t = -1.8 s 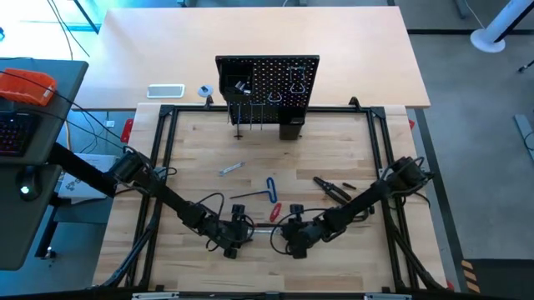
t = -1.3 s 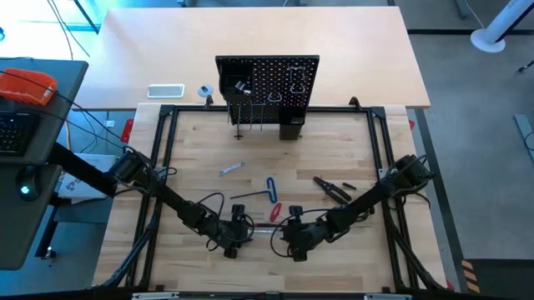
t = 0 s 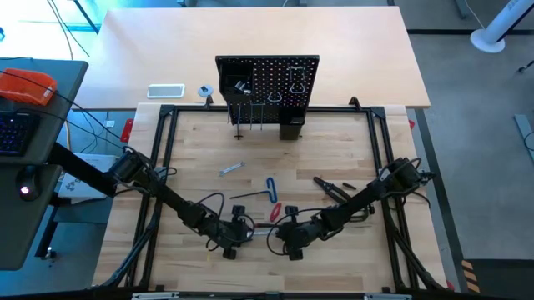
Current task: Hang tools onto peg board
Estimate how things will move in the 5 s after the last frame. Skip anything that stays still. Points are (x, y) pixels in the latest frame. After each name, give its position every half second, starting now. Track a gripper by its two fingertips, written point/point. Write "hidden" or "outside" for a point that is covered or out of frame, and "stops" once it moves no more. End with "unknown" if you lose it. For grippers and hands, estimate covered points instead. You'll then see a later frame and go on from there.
large silver wrench: (262, 233) (262, 233) (262, 231) (261, 225) (260, 216) (258, 207) (257, 203) (255, 199) (252, 190) (249, 176) (234, 161)
robot's left gripper: (252, 231)/(251, 237) (251, 231)/(250, 237) (249, 229)/(248, 235) (251, 225)/(249, 232) (251, 217)/(251, 224) (250, 206)/(251, 212) (251, 203)/(251, 210) (251, 200)/(252, 206) (246, 187)/(248, 193) (242, 178)/(245, 184) (224, 161)/(229, 165)
robot's right gripper: (277, 235)/(277, 235) (277, 236)/(277, 235) (280, 232)/(280, 228) (289, 226)/(289, 220) (294, 225)/(294, 219) (292, 222)/(293, 216) (287, 224)/(288, 218) (287, 220)/(288, 213) (287, 218)/(288, 212) (279, 213)/(280, 206) (279, 204)/(281, 197)

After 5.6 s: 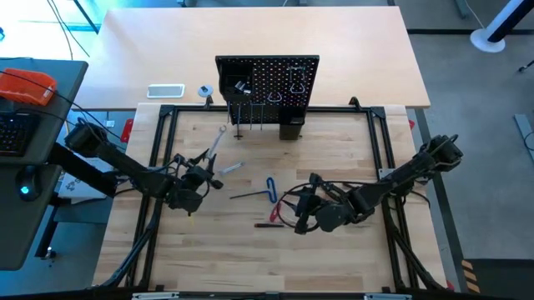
large silver wrench: (215, 143) (217, 142) (218, 140) (220, 138) (221, 136) (223, 135) (224, 133) (225, 131) stops
small silver wrench: (232, 168) (232, 168) (232, 168) (232, 168) (232, 168) (232, 168) (232, 168) (232, 168) (232, 168) (234, 170) (238, 177)
robot's left gripper: (210, 150)/(216, 153) (211, 148)/(216, 152) (214, 145)/(219, 149) (216, 141)/(221, 145) (217, 136)/(223, 142) (219, 137)/(227, 143) (226, 153)/(232, 160) (222, 168)/(227, 176) (222, 170)/(226, 177) (228, 168)/(231, 174) (236, 179)/(237, 180)
robot's right gripper: (282, 200)/(284, 193) (281, 196)/(283, 189) (279, 193)/(281, 186) (279, 193)/(281, 187) (279, 194)/(281, 188) (279, 194)/(281, 188) (285, 205)/(286, 199) (286, 208)/(287, 202) (282, 211)/(282, 205) stops

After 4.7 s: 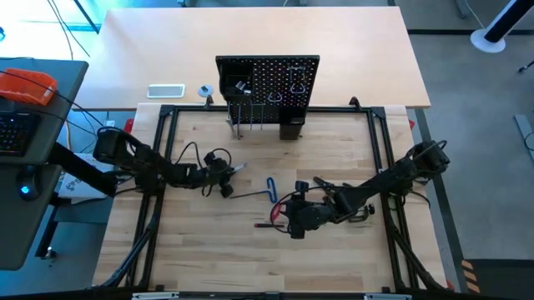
small silver wrench: (235, 170) (240, 182) (244, 188) (245, 190) (245, 190) (246, 191) (246, 195) stops
blue T-handle hex key: (261, 192) (261, 192) (261, 192) (261, 192) (261, 192) (261, 192) (261, 194) (263, 196) (266, 197) (271, 199) (276, 202)
robot's left gripper: (231, 172)/(233, 174) (239, 185)/(239, 185) (243, 190)/(243, 190) (243, 191)/(243, 191) (243, 192)/(243, 192) (244, 192)/(244, 192) (247, 195)/(247, 195) (247, 200)/(247, 200) (246, 200)/(246, 200) (246, 196)/(246, 203) (241, 193)/(242, 199)
robot's right gripper: (278, 211)/(279, 204) (278, 210)/(279, 204) (277, 208)/(278, 202) (276, 207)/(277, 200) (270, 204)/(270, 198) (261, 199)/(262, 193) (262, 195)/(262, 189) (270, 201)/(270, 195) (282, 203)/(282, 198) (288, 205)/(288, 200) (269, 198)/(269, 192)

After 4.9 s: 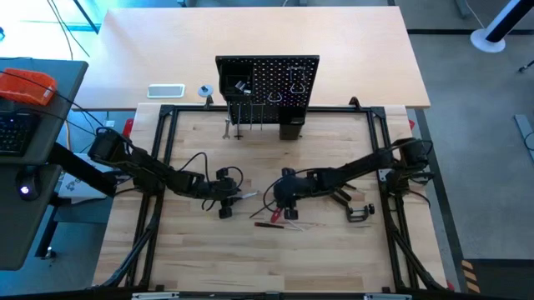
small silver wrench: (248, 196) (250, 197) (252, 197) (254, 198) (255, 199) (257, 200) (258, 200) (259, 200) (259, 200) stops
robot's left gripper: (241, 192)/(241, 199) (243, 197)/(243, 201) (246, 199)/(246, 201) (248, 197)/(248, 200) (248, 197)/(248, 201) (245, 200)/(245, 205) (246, 202)/(246, 207) (250, 202)/(250, 207) (251, 200)/(251, 205) (251, 200)/(251, 205) (256, 193)/(256, 204)
robot's right gripper: (274, 201)/(274, 195) (262, 195)/(262, 187) (261, 196)/(261, 187) (262, 196)/(262, 194) (263, 198)/(263, 198) (266, 197)/(266, 195) (266, 199)/(264, 191) (268, 201)/(266, 195) stops

